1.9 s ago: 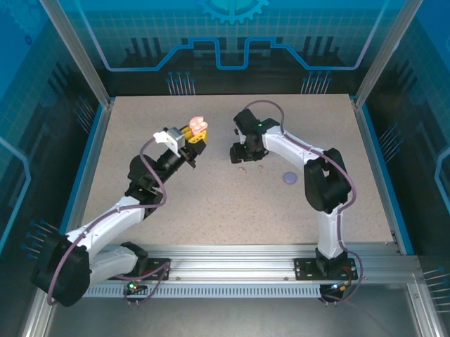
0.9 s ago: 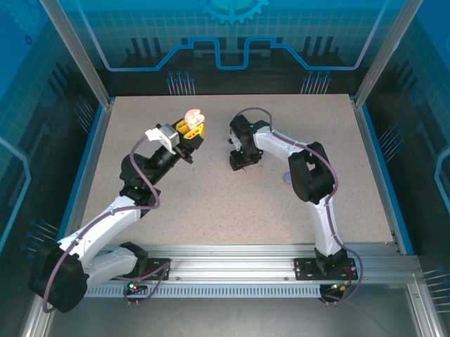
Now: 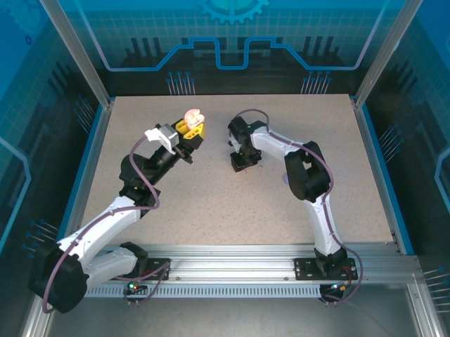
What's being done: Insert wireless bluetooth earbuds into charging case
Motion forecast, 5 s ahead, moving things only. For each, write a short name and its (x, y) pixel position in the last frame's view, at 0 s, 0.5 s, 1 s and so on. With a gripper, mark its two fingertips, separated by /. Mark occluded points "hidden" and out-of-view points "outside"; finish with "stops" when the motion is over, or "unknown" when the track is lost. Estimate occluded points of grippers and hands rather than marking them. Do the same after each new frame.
pink round charging case: (195, 119) (195, 119) (194, 119) (194, 119) (200, 124) (211, 132) (216, 135) stops
robot's left gripper: (195, 118)/(200, 121) (195, 118)/(200, 121) (195, 118)/(200, 121) (195, 118)/(199, 121) (199, 121)/(204, 125) (213, 132)/(217, 137) (218, 134)/(222, 138) stops
robot's right gripper: (239, 169)/(246, 167) (239, 169)/(246, 167) (240, 169)/(244, 168) (242, 167)/(244, 167) (245, 144)/(247, 144) (258, 113)/(259, 113) (230, 119)/(231, 118) (217, 129)/(218, 128) stops

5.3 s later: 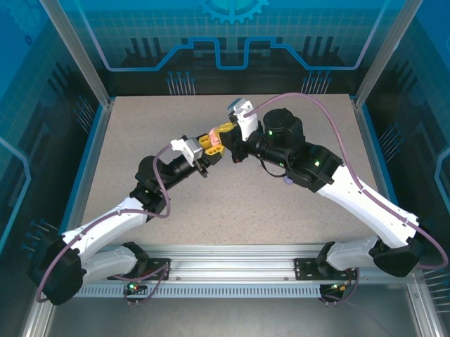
pink round charging case: (218, 136) (218, 136) (218, 136) (218, 136) (215, 136) (210, 136) (208, 137) stops
pink wireless earbud: (216, 133) hidden hidden hidden (214, 135) (208, 134) (206, 135) stops
robot's left gripper: (219, 135)/(223, 140) (219, 135)/(223, 140) (219, 135)/(223, 140) (219, 135)/(223, 140) (217, 134)/(221, 139) (210, 133)/(214, 138) (208, 135)/(213, 140) stops
robot's right gripper: (220, 129)/(220, 128) (218, 130)/(218, 130) (216, 135)/(217, 135) (212, 134)/(224, 124) (263, 103)/(282, 104) (262, 149)/(275, 153) (256, 157)/(266, 161) (256, 160)/(264, 164) (257, 165)/(265, 168) (258, 166)/(263, 168) (259, 166)/(261, 167)

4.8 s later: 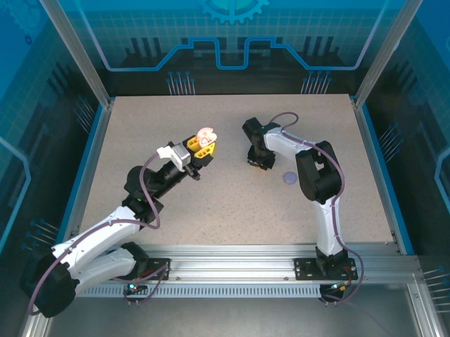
pink round charging case: (207, 138) (205, 138) (205, 139) (207, 139) (215, 137) (223, 133) stops
pink wireless earbud: (205, 136) (203, 136) (204, 137) (206, 137) (213, 135) (221, 132) stops
pink wireless earbud: (260, 168) (261, 170) hidden hidden hidden (242, 118) (231, 128) (229, 131) (229, 132) stops
robot's left gripper: (207, 135)/(212, 140) (206, 136)/(210, 141) (206, 136)/(210, 141) (207, 137)/(211, 141) (215, 135)/(219, 140) (224, 131)/(228, 136) stops
robot's right gripper: (258, 166)/(262, 168) (260, 167)/(261, 167) (259, 152)/(260, 152) (257, 129)/(258, 130) (258, 106)/(258, 106) (244, 111)/(244, 111) (236, 121)/(237, 121) (232, 123)/(233, 123) (232, 125)/(232, 125) (233, 129)/(235, 128) (229, 128)/(240, 124)

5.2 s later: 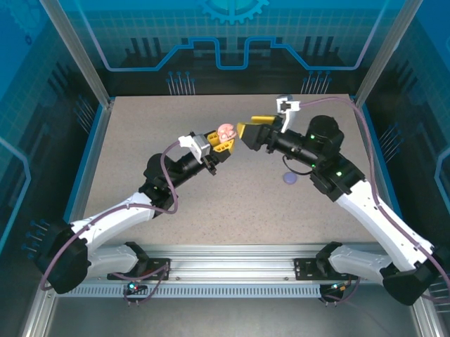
pink round charging case: (226, 133) (227, 142) (232, 148) (237, 152) (238, 154) (240, 157) (240, 158) (238, 162) (237, 167) (236, 171) hidden
pink wireless earbud: (224, 133) (225, 142) (231, 148) (236, 152) (238, 152) hidden hidden hidden hidden hidden hidden
pink wireless earbud: (231, 135) (231, 144) (236, 150) (240, 154) (242, 155) hidden hidden hidden hidden hidden hidden
robot's left gripper: (227, 132)/(231, 137) (228, 142)/(231, 146) (233, 149)/(237, 153) (238, 152)/(241, 157) (239, 153)/(242, 157) (241, 154)/(244, 158) (241, 155)/(245, 159) (238, 161)/(242, 164) (236, 170)/(240, 171) (237, 172)/(241, 172) (236, 180)/(240, 179)
robot's right gripper: (240, 123)/(252, 119) (258, 125)/(273, 126) (253, 136)/(271, 140) (235, 130)/(253, 133) (226, 135)/(243, 135) (238, 144)/(256, 144) (265, 140)/(284, 145) (273, 164)/(292, 170) (277, 168)/(295, 173) stops

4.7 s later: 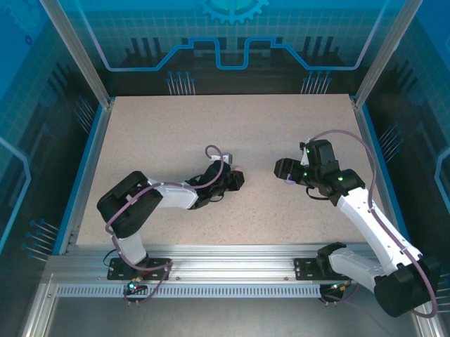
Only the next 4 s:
robot's left gripper: (238, 175)/(241, 175) (236, 178)/(240, 177) (226, 178)/(239, 175) (189, 155)/(212, 150) (148, 153)/(175, 152) (142, 163)/(167, 162) (146, 160)/(170, 161) (146, 154)/(170, 154) (147, 155)/(170, 155)
robot's right gripper: (279, 166)/(298, 172) (280, 166)/(298, 172) (281, 164)/(299, 171) (284, 155)/(309, 162) (301, 155)/(328, 160) (307, 157)/(333, 161) (293, 161)/(317, 160) (292, 158)/(315, 156) (291, 158)/(315, 156)

